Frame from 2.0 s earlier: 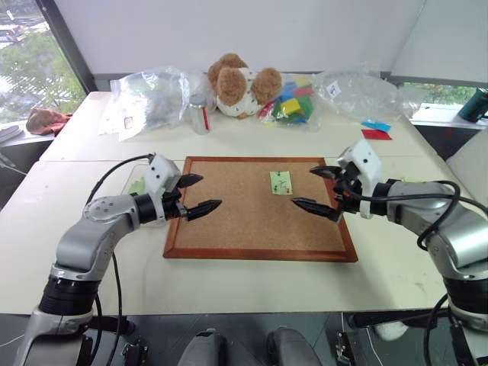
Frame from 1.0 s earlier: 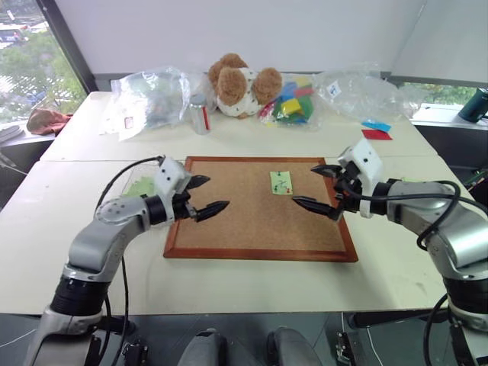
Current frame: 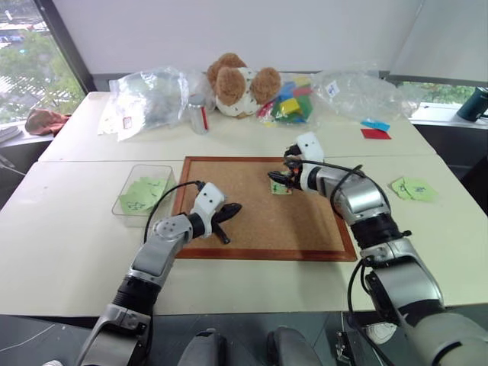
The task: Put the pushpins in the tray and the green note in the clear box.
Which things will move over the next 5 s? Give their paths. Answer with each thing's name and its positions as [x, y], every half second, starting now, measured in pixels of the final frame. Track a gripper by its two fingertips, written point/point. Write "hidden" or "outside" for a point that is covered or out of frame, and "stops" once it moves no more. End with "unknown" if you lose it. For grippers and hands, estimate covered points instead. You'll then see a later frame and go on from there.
dark green pushpin: hidden hidden [277, 173] [291, 145] [350, 165] [340, 175] hidden hidden hidden hidden hidden
red pushpin: [287, 191] [287, 191] [287, 191] [288, 191] [287, 191] [287, 191] [286, 191] [286, 191] [286, 191] [286, 191] [305, 185]
right gripper: [284, 162]/[268, 174] [281, 166]/[269, 174] [276, 170]/[274, 173] [291, 141]/[289, 144] [349, 162]/[348, 165] [340, 172]/[339, 175] [337, 171]/[332, 177] [325, 173]/[319, 179] [305, 181]/[300, 186] [285, 189]/[281, 193] [304, 183]/[302, 186]

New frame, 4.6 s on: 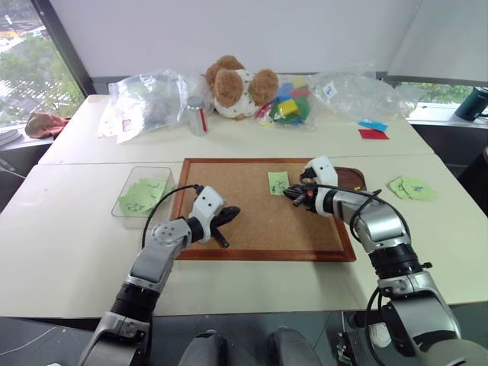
green note: [279, 183] [279, 183] [280, 183] [280, 183] [279, 183] [278, 183] [278, 183] [278, 183] [279, 180] [285, 170] [280, 166]
red pushpin: [286, 191] [309, 183] [333, 176] [349, 172] [339, 179] hidden hidden [339, 180] [339, 180] hidden hidden
yellow pushpin: [274, 191] [274, 191] [275, 191] [275, 191] [275, 191] [274, 191] [274, 191] [273, 191] [273, 187] [277, 177] [273, 176]
left gripper: [239, 207]/[240, 210] [240, 208]/[241, 211] [240, 208]/[242, 211] [241, 208]/[242, 211] [240, 209]/[241, 211] [239, 209]/[240, 211] [239, 210]/[241, 212] [239, 210]/[240, 212] [239, 210]/[241, 212] [240, 209]/[242, 212] [251, 187]/[253, 190]
right gripper: [285, 189]/[283, 192] [309, 181]/[307, 184] [333, 173]/[332, 176] [350, 168]/[348, 172] [341, 169]/[331, 177] [333, 160]/[312, 170] [281, 178]/[273, 184] [276, 185]/[269, 191] [273, 185]/[271, 187] [277, 174]/[275, 176] [272, 173]/[271, 176]

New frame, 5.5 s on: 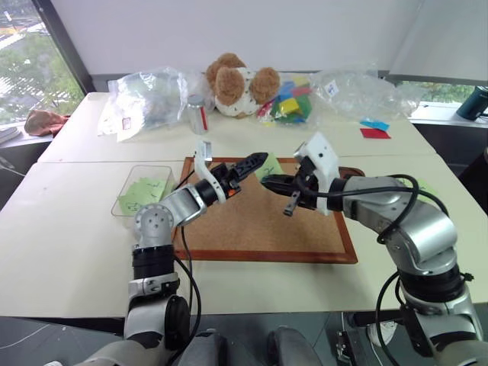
green note: [267, 169] [260, 172] [253, 176] [248, 178] [245, 178] [243, 177] [231, 173] [183, 155] [138, 155] [129, 179] [136, 184]
yellow pushpin: [262, 182] [260, 179] [260, 176] [262, 172] [294, 175] [326, 179] hidden hidden hidden hidden hidden
left gripper: [267, 153]/[268, 156] [264, 158]/[266, 161] [261, 164]/[262, 167] [259, 171]/[260, 173] [257, 170]/[258, 172] [254, 168]/[255, 171] [243, 163]/[244, 167] [193, 146]/[195, 150] [148, 146]/[150, 151] [135, 169]/[143, 173] [127, 159]/[156, 163]
right gripper: [262, 179]/[260, 182] [259, 176]/[258, 179] [260, 173]/[259, 176] [262, 168]/[262, 172] [294, 172]/[293, 175] [326, 175]/[324, 179] [337, 175]/[331, 182] [311, 164]/[300, 184] [289, 162]/[275, 190] [280, 174]/[269, 206] [282, 174]/[270, 205]

